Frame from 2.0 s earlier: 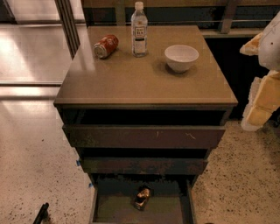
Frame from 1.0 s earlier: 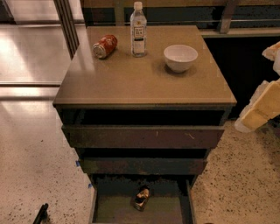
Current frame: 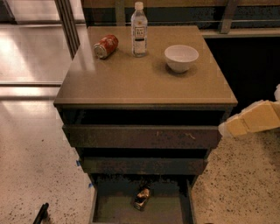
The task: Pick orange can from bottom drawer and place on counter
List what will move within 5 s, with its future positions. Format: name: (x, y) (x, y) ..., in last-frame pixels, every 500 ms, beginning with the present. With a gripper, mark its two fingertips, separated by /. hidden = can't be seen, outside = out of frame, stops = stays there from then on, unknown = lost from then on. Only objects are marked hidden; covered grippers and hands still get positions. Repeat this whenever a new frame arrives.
robot gripper with beige fingers: (221, 130)/(278, 98) (208, 133)/(263, 105) (195, 136)/(246, 111) (185, 138)/(234, 115) (183, 137)/(233, 117) (173, 138)/(222, 136) (162, 140)/(212, 157) (161, 142)/(209, 161) (159, 150)/(201, 172) (157, 158)/(193, 182) (154, 156)/(188, 185)

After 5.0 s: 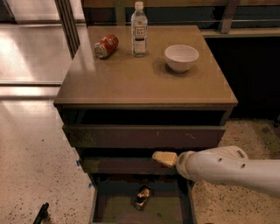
robot gripper with beige fingers: (154, 156)/(188, 185) (153, 158)/(189, 185) (152, 165)/(193, 186) (143, 174)/(183, 189) (140, 177)/(179, 192) (139, 180)/(178, 194) (134, 184)/(172, 198) (130, 188)/(167, 200) (128, 189)/(165, 201) (129, 190)/(164, 203) (126, 193)/(158, 204)

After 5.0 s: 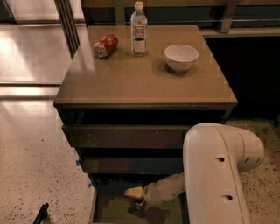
robot gripper with beige fingers: (126, 193)/(158, 204) (124, 193)/(156, 204) (124, 192)/(156, 203) (126, 191)/(156, 203) (126, 191)/(156, 203) (126, 191)/(157, 204) (128, 192)/(157, 206) (131, 196)/(153, 205) (134, 197)/(150, 204) (136, 199)/(147, 203) (137, 201)/(149, 204)

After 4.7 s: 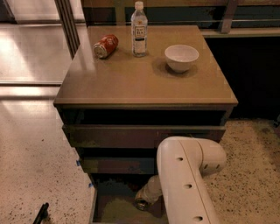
crumpled orange can: (143, 199) (145, 201) (149, 204) (152, 206) (152, 205) (150, 203) (144, 202) (136, 202) (131, 201) (129, 200) (124, 198)
robot gripper with beige fingers: (136, 199)/(147, 203) (138, 202)/(149, 205) (140, 206)/(153, 206) (143, 208)/(156, 207) (143, 207)/(156, 205) (141, 205)/(154, 204) (134, 207)/(147, 203) (126, 210)/(140, 203) (121, 210)/(135, 202) (118, 209)/(133, 201) (113, 208)/(128, 199)

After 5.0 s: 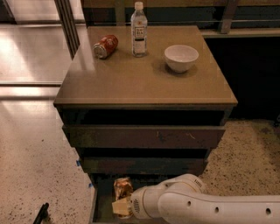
crumpled orange can: (124, 198) (112, 187) (108, 184) (108, 184) (119, 176) (133, 164) (142, 153) (148, 144) (147, 123) (144, 94) (139, 72)
robot gripper with beige fingers: (113, 208)/(128, 199) (100, 202)/(117, 188) (95, 200)/(113, 185) (95, 200)/(114, 185) (106, 191)/(126, 177) (118, 178)/(140, 165) (127, 167)/(150, 154) (132, 157)/(156, 145) (131, 136)/(154, 124) (129, 108)/(151, 97) (124, 87)/(145, 76)

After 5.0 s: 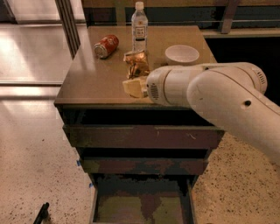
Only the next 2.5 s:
crumpled orange can: (139, 72) (128, 66) (121, 62) (117, 61) (117, 61) (115, 62)
robot gripper with beige fingers: (124, 87)/(145, 76) (115, 80)/(134, 69) (110, 75)/(127, 64) (107, 73)/(124, 63) (107, 73)/(123, 63) (104, 74)/(121, 63)

